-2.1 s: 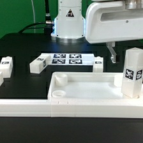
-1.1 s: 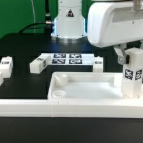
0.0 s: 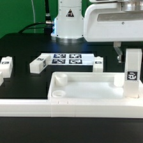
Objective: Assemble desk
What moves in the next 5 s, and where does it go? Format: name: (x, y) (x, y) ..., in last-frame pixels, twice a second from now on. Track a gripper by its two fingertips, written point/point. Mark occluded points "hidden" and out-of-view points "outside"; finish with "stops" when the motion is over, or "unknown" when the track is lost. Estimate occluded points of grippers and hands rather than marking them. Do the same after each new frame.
gripper: (126, 62)/(140, 62) (127, 61)/(140, 63) (127, 61)/(140, 63) (121, 60)/outside (121, 63)/outside (123, 64)/outside (128, 63)/(140, 60) (128, 62)/(140, 60) (126, 61)/(141, 62) (127, 60)/(140, 62) (122, 60)/outside

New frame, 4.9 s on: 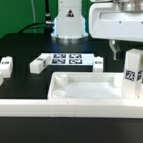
white desk leg with tags: (133, 74) (133, 74) (133, 74) (133, 74) (133, 74) (132, 74) (130, 74) (128, 73) (125, 73) stops
white desk top with corner sockets: (96, 90) (96, 90) (96, 90) (96, 90) (96, 90) (95, 90) (94, 89) (92, 88) (90, 87) stops
gripper: (124, 60)/outside (120, 61)/outside (120, 64)/outside (123, 65)/outside (127, 64)/(139, 60) (127, 63)/(139, 61) (126, 62)/(140, 62) (119, 61)/(134, 63) (113, 58)/(136, 60) (100, 42)/(129, 43) (95, 42)/(123, 44)

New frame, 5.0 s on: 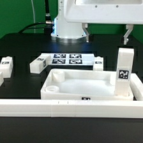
gripper: (95, 42)/(123, 44) (91, 43)/(118, 45) (89, 46)/(114, 47) (85, 49)/(109, 49) (85, 51)/(109, 50) (85, 52)/(108, 51) (84, 55)/(106, 54) (83, 58)/(105, 58) (84, 62)/(106, 62) (85, 62)/(106, 63) (86, 63)/(107, 64)

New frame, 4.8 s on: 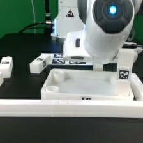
white desk leg with tags: (124, 73) (129, 72) (131, 72) stops
white desk top with corner sockets: (89, 86) (92, 87) stops
white desk leg with tags: (98, 66) (98, 66) (97, 66) (95, 64) (93, 58) (88, 47) (86, 46) (85, 47) (84, 44) (77, 44) (68, 44)
gripper: (86, 62)/(107, 63) (86, 65)/(107, 65) (88, 68)/(105, 68) (90, 67)/(100, 68) (85, 52)/(95, 52) (84, 55)/(95, 54) (79, 45)/(91, 44) (77, 43)/(90, 42) (77, 37)/(90, 36) (72, 37)/(85, 36) (62, 35)/(76, 36)

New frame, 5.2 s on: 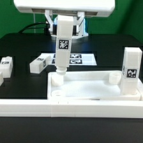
white desk leg with tags: (131, 71) (131, 71) (131, 71) (131, 71) (131, 71) (131, 71) (131, 71) (131, 72) (128, 73) stops
white desk leg with tags: (64, 44) (60, 49) (61, 53) (65, 59) (66, 60) (61, 64) (62, 67) (62, 70) (58, 69) stops
gripper: (57, 34)/(71, 35) (57, 35)/(71, 36) (53, 42)/(68, 43) (57, 48)/(71, 49) (59, 50)/(73, 51) (54, 54)/(68, 54) (54, 56)/(69, 57) (55, 60)/(69, 61) (52, 59)/(65, 60) (52, 59)/(66, 60) (44, 58)/(74, 61)

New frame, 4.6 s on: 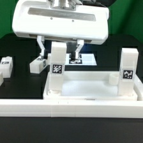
white desk leg with tags: (128, 73) (128, 73) (128, 73) (128, 73) (128, 73) (129, 72) (132, 72) stops
white desk top with corner sockets: (90, 88) (90, 88) (90, 88) (90, 88) (90, 88) (91, 88) (93, 87) stops
gripper: (48, 58)/(69, 60) (43, 58)/(74, 61) (39, 39)/(71, 41) (45, 45)/(76, 45) (50, 53)/(80, 51) (42, 55)/(73, 53) (50, 55)/(65, 54) (51, 55)/(65, 55) (52, 55)/(64, 56) (55, 55)/(63, 57) (54, 54)/(72, 58)

